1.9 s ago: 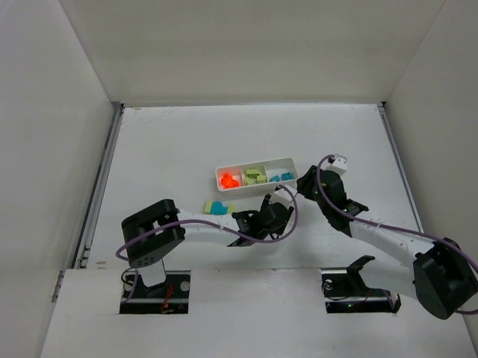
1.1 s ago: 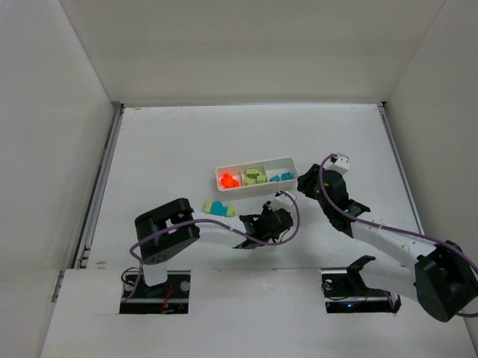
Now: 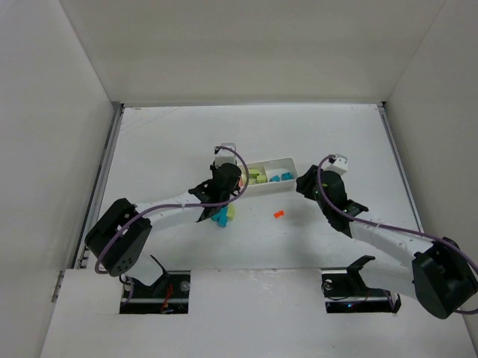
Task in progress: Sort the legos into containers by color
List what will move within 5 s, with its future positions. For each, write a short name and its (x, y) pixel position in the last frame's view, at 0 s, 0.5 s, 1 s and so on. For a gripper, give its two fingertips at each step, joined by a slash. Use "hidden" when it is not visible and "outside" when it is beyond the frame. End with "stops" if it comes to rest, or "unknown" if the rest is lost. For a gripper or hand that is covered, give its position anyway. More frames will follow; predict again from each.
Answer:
small orange lego: (281, 213) (281, 213) hidden hidden hidden hidden hidden (223, 181) stops
robot's left gripper: (229, 174)/(234, 174) (227, 173)/(239, 173) (228, 177)/(240, 178) (228, 180)/(240, 181) (229, 179)/(241, 181) (226, 180)/(238, 181) (196, 175)/(207, 172) (194, 177)/(204, 173) (236, 182)/(248, 184) (278, 209)/(288, 213) (274, 215)/(283, 219)
robot's right gripper: (298, 179)/(307, 182) (284, 197)/(290, 197) (280, 207)/(289, 207) (279, 210)/(286, 210) (281, 210)/(287, 211) (282, 212)/(285, 212) (253, 180)/(256, 180) (224, 173)/(233, 172) (284, 165)/(290, 167) (316, 182)/(323, 186) (313, 185)/(320, 189)

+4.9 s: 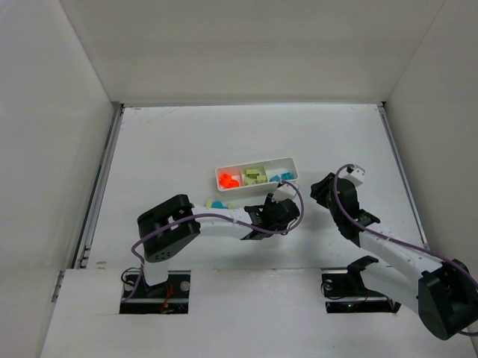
robot's left gripper: (274, 214)/(284, 218) (272, 209)/(281, 213) (275, 211)/(283, 215) (275, 210)/(282, 214) (276, 211)/(282, 215) (276, 212)/(280, 215) (268, 209)/(272, 212) (247, 175)/(252, 177) (229, 170)/(240, 172) (210, 170)/(225, 170) (188, 202)/(202, 197)
robot's right gripper: (313, 185)/(320, 189) (313, 183)/(320, 187) (312, 183)/(320, 188) (312, 184)/(319, 188) (312, 183)/(319, 188) (312, 183)/(319, 188) (312, 183)/(319, 187) (311, 183)/(319, 187) (297, 189)/(305, 192) (243, 209)/(260, 204) (221, 220)/(241, 213)

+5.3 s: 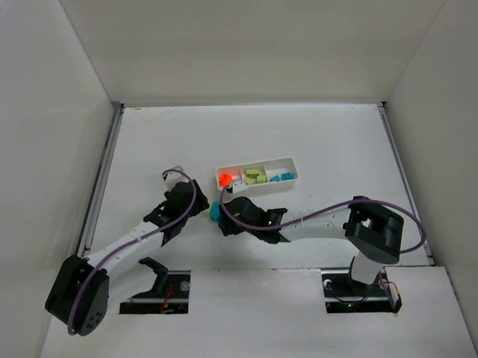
teal oval lego: (216, 211) (216, 210) (223, 207) (225, 209) (222, 210) (221, 204) (219, 196) (218, 192) (219, 191) (218, 190) (214, 186)
teal rectangular lego: hidden hidden hidden hidden hidden (226, 208) (225, 202) (226, 198) (227, 198) (227, 196) (223, 192)
lime green lego: hidden hidden hidden hidden hidden (232, 202) (231, 196) (232, 191) (233, 190) (235, 189) (242, 184)
lime green lego: (208, 207) (209, 207) (217, 202) hidden hidden (212, 197) (210, 191) (209, 187) (209, 186) (208, 185) (203, 182)
robot's left gripper: (191, 203)/(205, 197) (188, 201)/(202, 195) (197, 213)/(213, 204) (213, 207)/(226, 200) (220, 211)/(230, 206) (222, 206)/(228, 203) (217, 197)/(222, 194) (221, 191)/(224, 188) stops
robot's right gripper: (220, 223)/(231, 219) (219, 224)/(229, 221) (231, 221)/(237, 220) (231, 225)/(236, 223) (226, 225)/(232, 222) (226, 226)/(236, 222) (238, 203)/(252, 200) (231, 188)/(239, 189) (229, 186)/(233, 189) (232, 184)/(234, 185) (235, 183)/(236, 184)

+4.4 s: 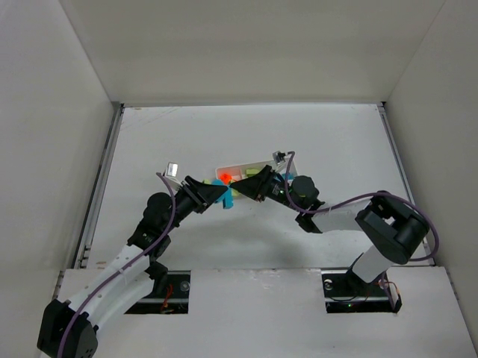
teal oval lego: (219, 190) (215, 186) (211, 183) (212, 183) (216, 183) (219, 180) (226, 181) (226, 181) (226, 182) (229, 183) (236, 183)
teal rectangular lego: (227, 197) (224, 193) (221, 188) (222, 188) (225, 188) (228, 185) (235, 186) (236, 185) (244, 179) (267, 169) (281, 169)
lime green lego: (234, 189) (241, 185) (247, 180) (251, 177) stops
lime green lego: (208, 185) (204, 182) (200, 180) (202, 179) (206, 178) (209, 175) (216, 177) (217, 177) (217, 177) hidden hidden
robot's left gripper: (223, 189)/(226, 187) (223, 188)/(225, 185) (215, 181)/(216, 178) (216, 183)/(219, 180) (220, 182)/(224, 179) (223, 179)/(226, 176) (230, 180)/(233, 177) (232, 181)/(235, 178) (230, 180)/(233, 177) (230, 181)/(233, 178) (240, 182)/(243, 180)
robot's right gripper: (231, 184)/(232, 186) (235, 183)/(235, 184) (247, 175)/(247, 177) (249, 165)/(254, 167) (252, 167)/(262, 169) (253, 171)/(266, 173) (233, 194)/(246, 191) (233, 192)/(241, 190) (239, 187)/(244, 186) (266, 169)/(272, 169) (280, 171)/(286, 172)

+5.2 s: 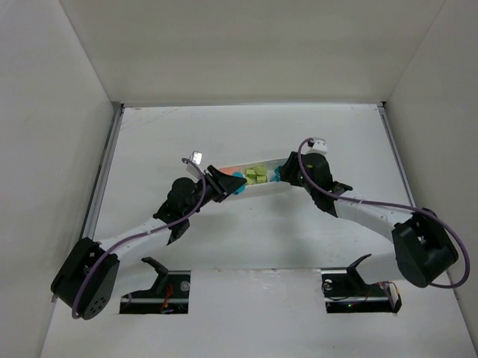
teal oval lego: (238, 183) (239, 180) (236, 172) (238, 175) (240, 177) (241, 177) (247, 176) (249, 175) (250, 176) (251, 177) (277, 162)
robot's left gripper: (242, 182)/(245, 179) (243, 179)/(246, 176) (243, 170)/(244, 168) (246, 172)/(247, 170) (247, 176)/(248, 173) (247, 176)/(248, 172) (238, 179)/(241, 172) (238, 178)/(240, 175) (239, 179)/(241, 176) (239, 180)/(241, 177) (234, 187)/(237, 183)
robot's right gripper: (280, 169)/(292, 171) (269, 174)/(281, 174) (245, 186)/(254, 184) (239, 187)/(244, 186) (239, 185)/(243, 185) (241, 184)/(243, 184) (250, 180)/(252, 180) (251, 180)/(254, 180) (249, 180)/(253, 181) (250, 179)/(252, 180) (277, 165)/(282, 167)

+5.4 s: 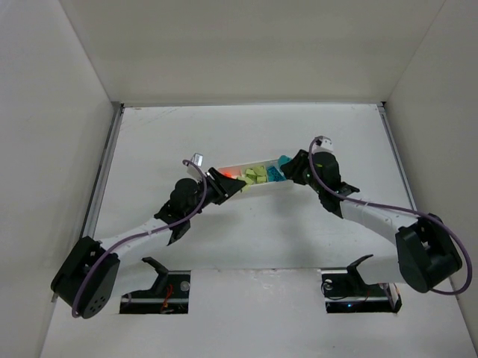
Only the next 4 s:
lime green lego: (243, 185) (248, 181) (252, 171) hidden hidden hidden (252, 177) stops
robot's left gripper: (240, 185)/(244, 182) (244, 180)/(249, 178) (248, 171)/(254, 169) (248, 171)/(256, 171) (248, 172)/(256, 172) (243, 174)/(262, 174) (206, 162)/(234, 158) (158, 202)/(182, 187) unknown
robot's right gripper: (282, 166)/(289, 168) (282, 167)/(292, 170) (291, 160)/(301, 163) (290, 170)/(300, 172) (290, 168)/(301, 170) (291, 169)/(302, 171) (305, 167)/(317, 172) (318, 163)/(338, 175) unknown

